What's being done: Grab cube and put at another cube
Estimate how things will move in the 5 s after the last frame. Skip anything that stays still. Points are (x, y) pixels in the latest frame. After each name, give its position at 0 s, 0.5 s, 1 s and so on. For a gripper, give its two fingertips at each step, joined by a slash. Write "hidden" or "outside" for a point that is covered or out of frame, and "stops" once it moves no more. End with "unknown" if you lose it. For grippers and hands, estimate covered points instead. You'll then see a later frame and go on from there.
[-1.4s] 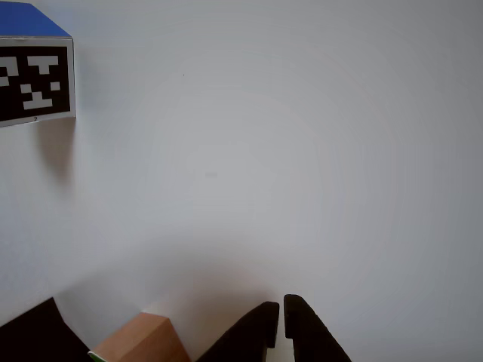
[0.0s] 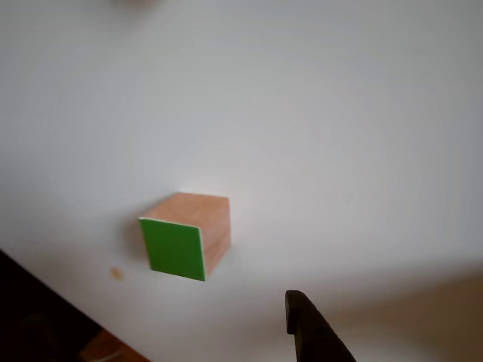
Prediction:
wooden cube with green top: (189, 235) (184, 234) (170, 306) (173, 314) (182, 304) (193, 300) (198, 298) stops
black gripper: (0, 351)/(290, 291) (0, 351)/(290, 291) (0, 339)/(290, 291) (32, 321)/(290, 290) (65, 307)/(291, 290) (86, 302)/(291, 290) (94, 300)/(291, 290) stops

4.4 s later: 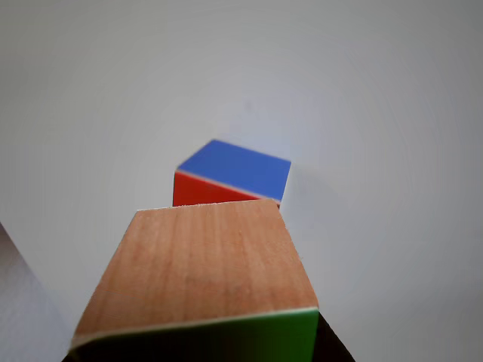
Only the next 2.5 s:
wooden cube with green top: (198, 298) (198, 298) (196, 294) (213, 200) (237, 132) (278, 161)
black gripper: (94, 300)/(291, 290) (94, 300)/(291, 290) (91, 301)/(291, 290) (67, 306)/(290, 290) (80, 306)/(290, 290) (212, 289)/(288, 292)

